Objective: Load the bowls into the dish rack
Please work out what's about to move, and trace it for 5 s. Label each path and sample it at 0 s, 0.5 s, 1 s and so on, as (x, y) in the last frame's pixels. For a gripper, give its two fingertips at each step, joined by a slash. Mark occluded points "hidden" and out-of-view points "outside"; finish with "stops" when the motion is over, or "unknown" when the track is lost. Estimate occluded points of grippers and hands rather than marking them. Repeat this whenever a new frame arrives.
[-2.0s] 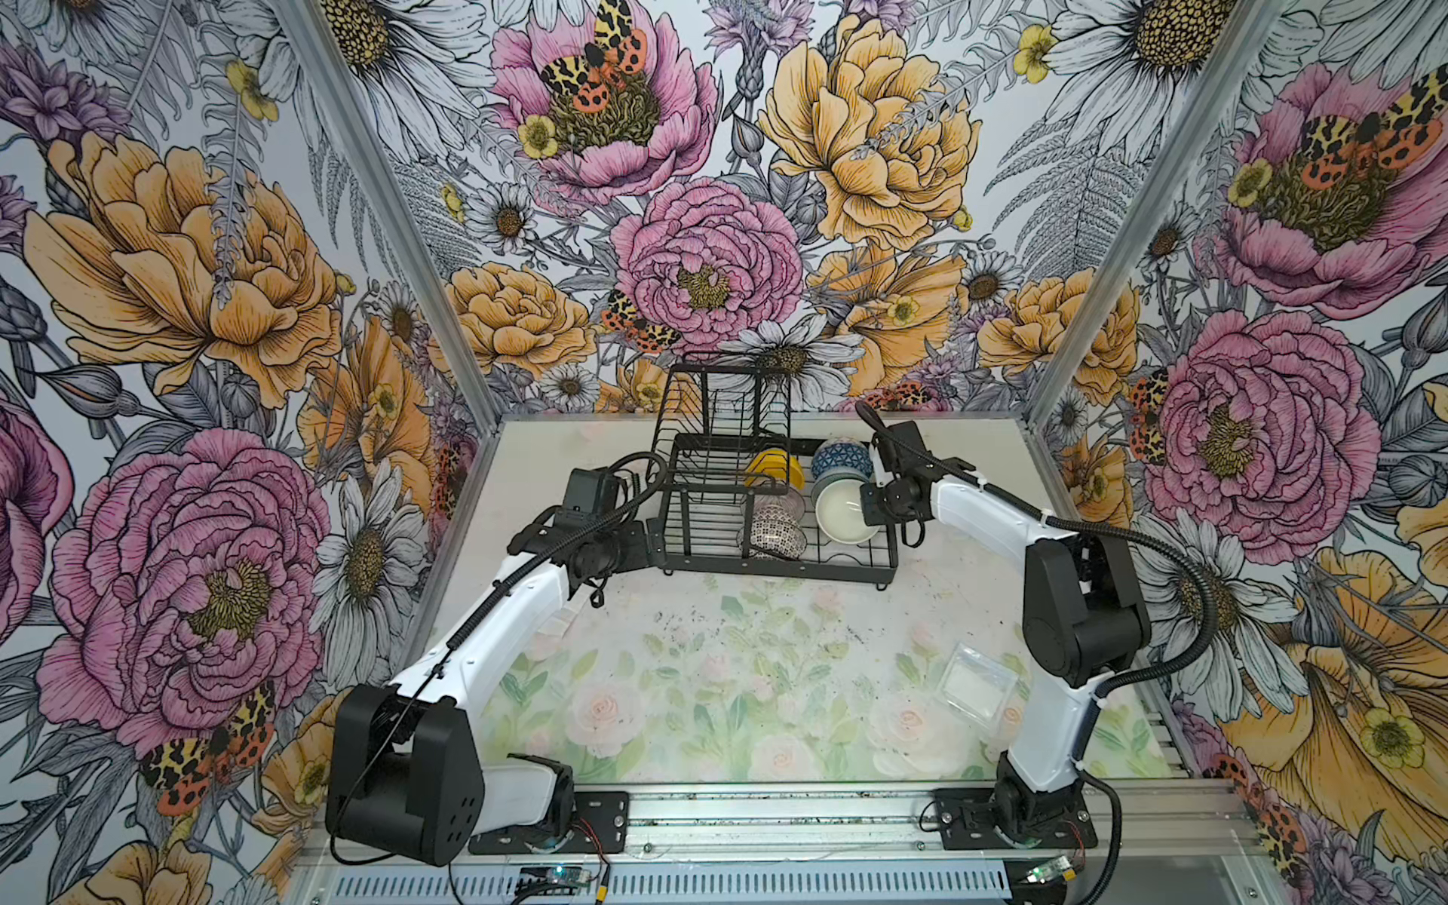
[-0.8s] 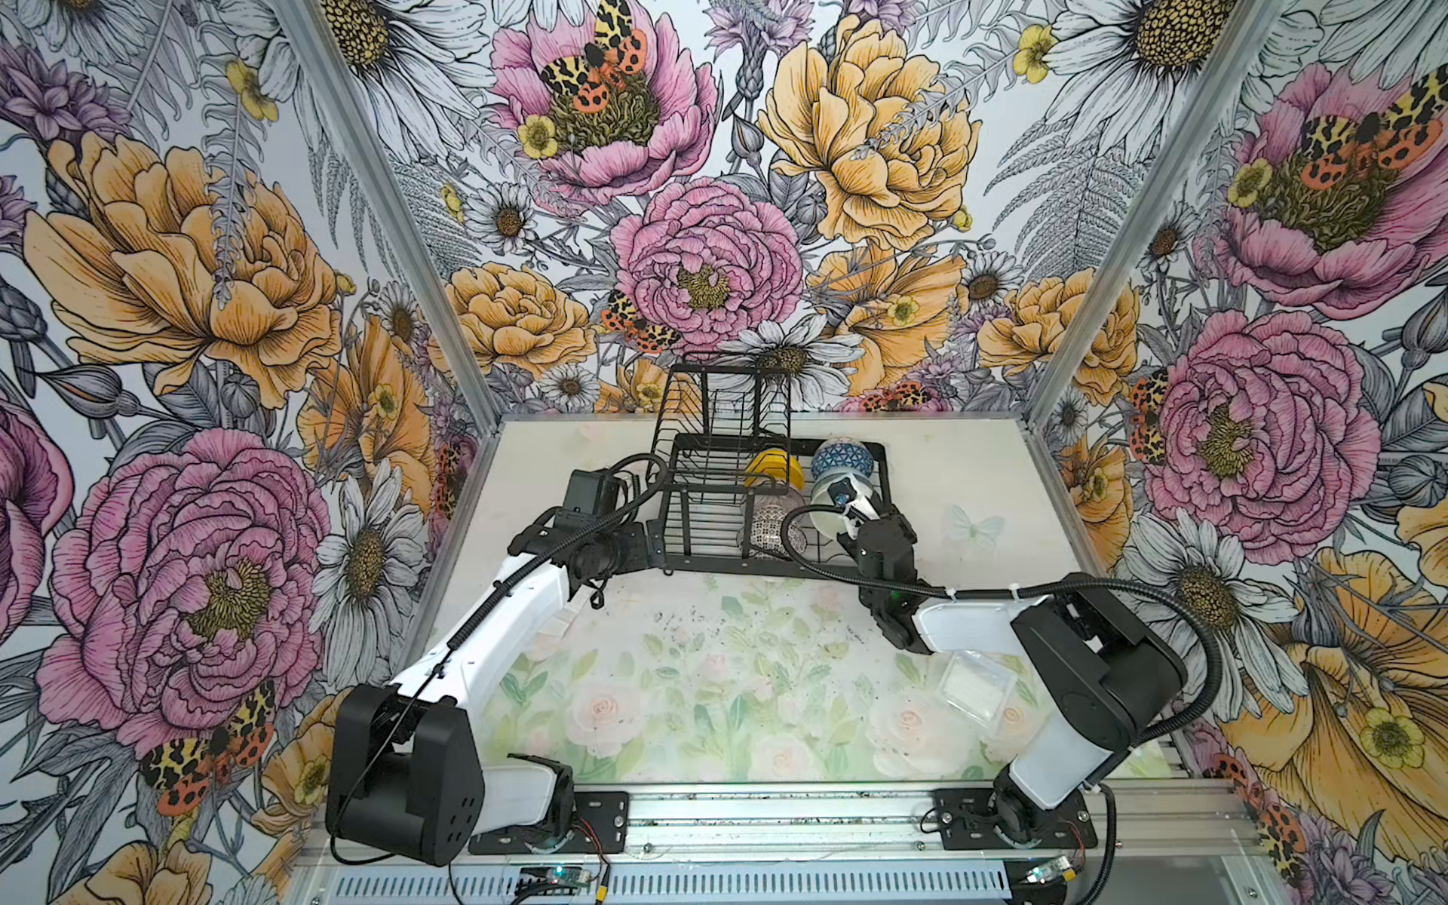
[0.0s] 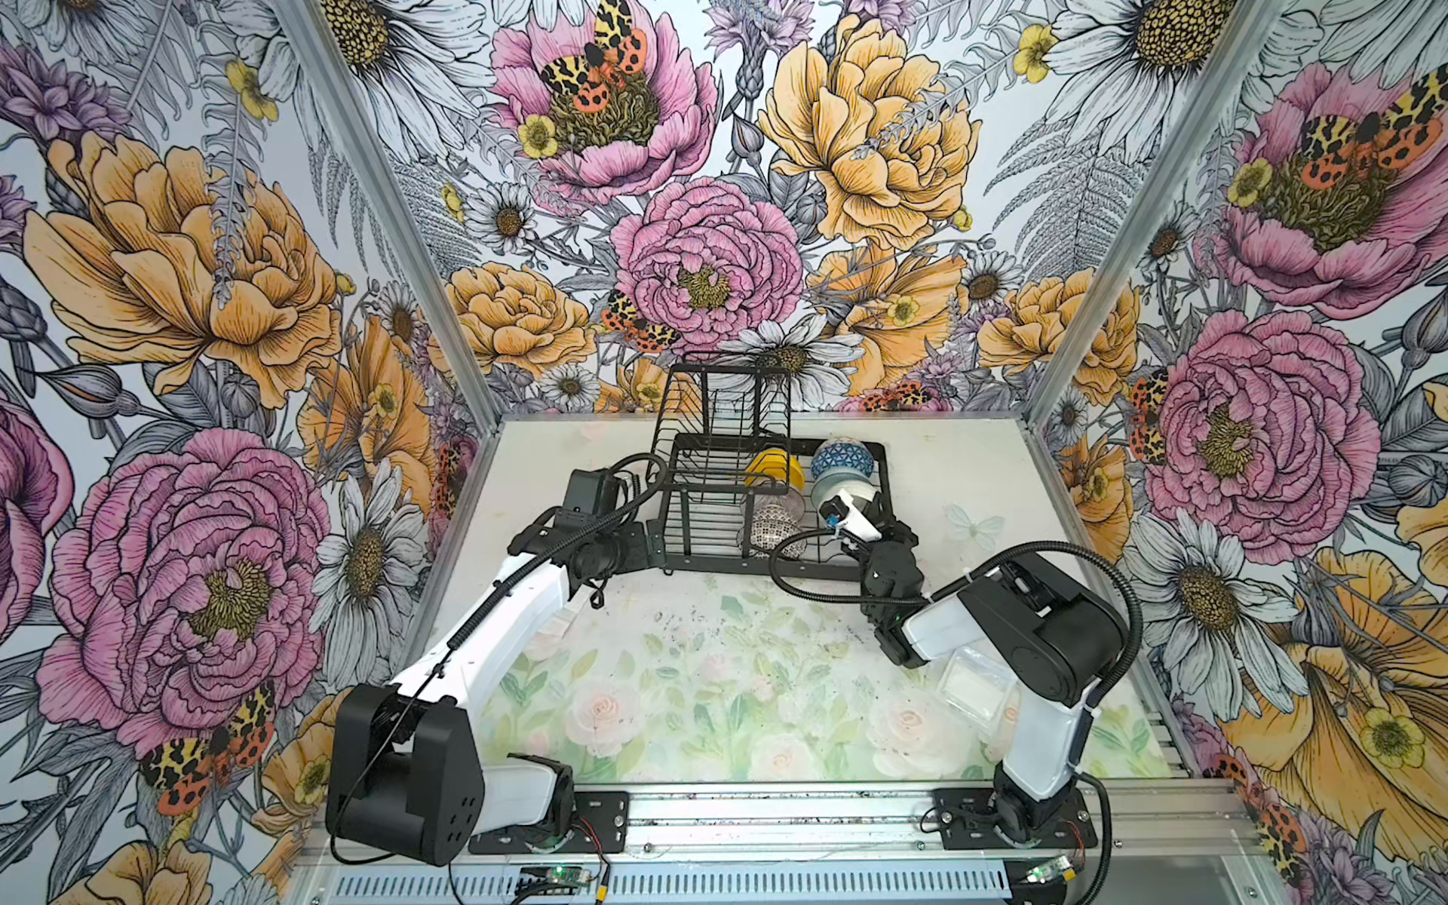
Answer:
robot's left gripper: (608, 556)/(664, 545) (606, 559)/(662, 547) (608, 560)/(662, 546) (599, 550)/(653, 532) (597, 551)/(651, 534) (593, 552)/(647, 534) (592, 551)/(647, 534) (592, 550)/(646, 533) (591, 550)/(645, 533) (591, 550)/(645, 533) (573, 543)/(628, 524)

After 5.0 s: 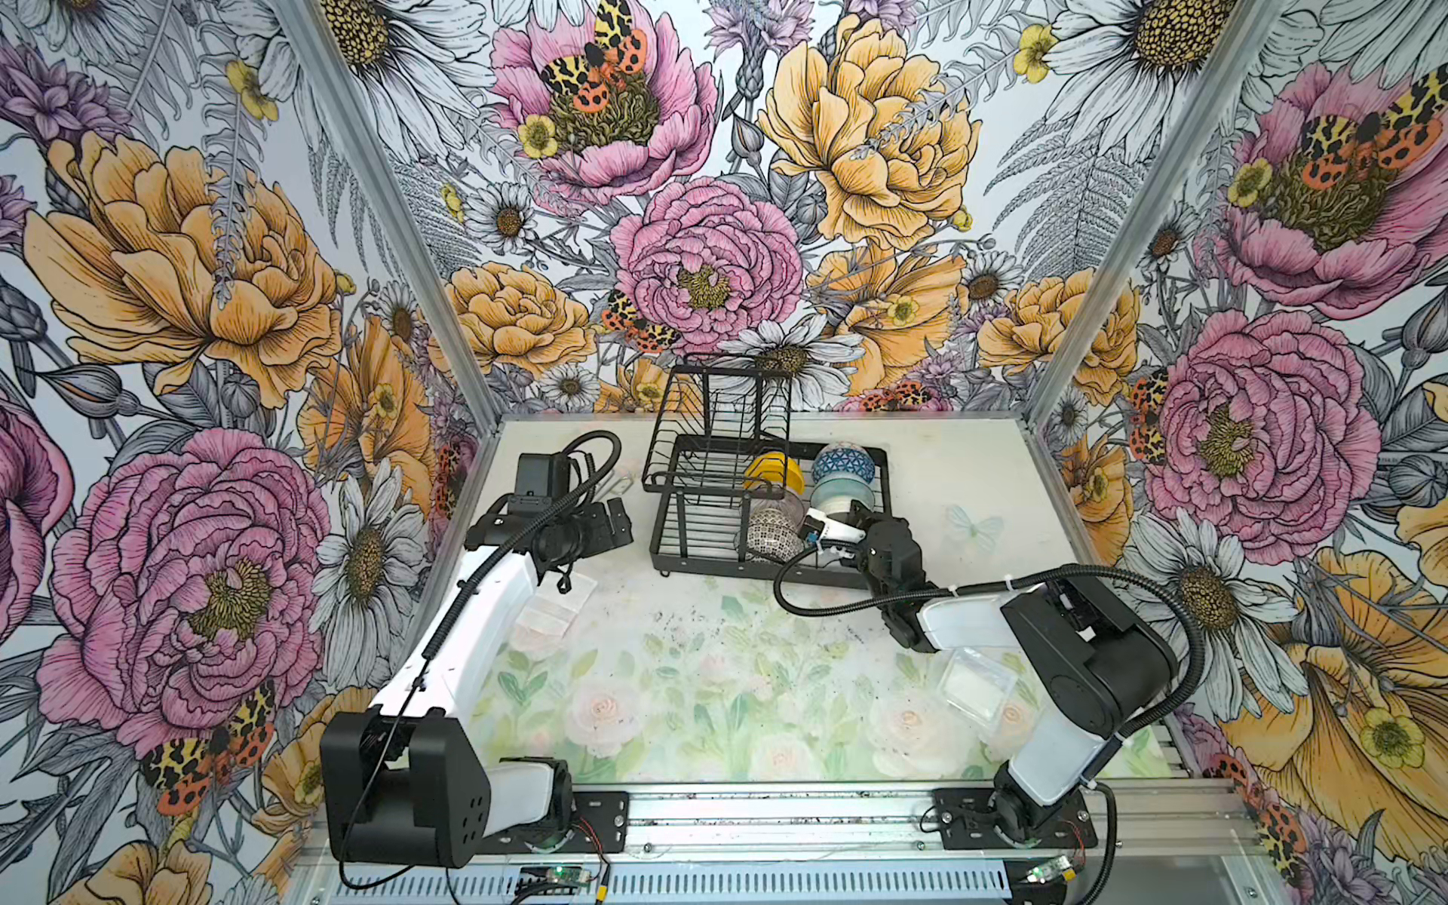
robot's left gripper: (573, 543)/(628, 524) (570, 543)/(625, 524) (568, 536)/(623, 517) (569, 530)/(624, 511) (570, 530)/(624, 511) (570, 530)/(624, 511) (570, 529)/(624, 511) (568, 525)/(623, 508) (558, 502)/(615, 485) (524, 495)/(584, 478) (522, 543)/(579, 525)
robot's right gripper: (853, 507)/(854, 504) (854, 510)/(855, 507) (853, 509)/(855, 506) (854, 512)/(855, 510) (850, 517)/(856, 508) (846, 521)/(862, 499) (848, 521)/(875, 491) (851, 530)/(890, 491) (880, 517)/(936, 485) (954, 475)/(1016, 479) (961, 497)/(1023, 506)

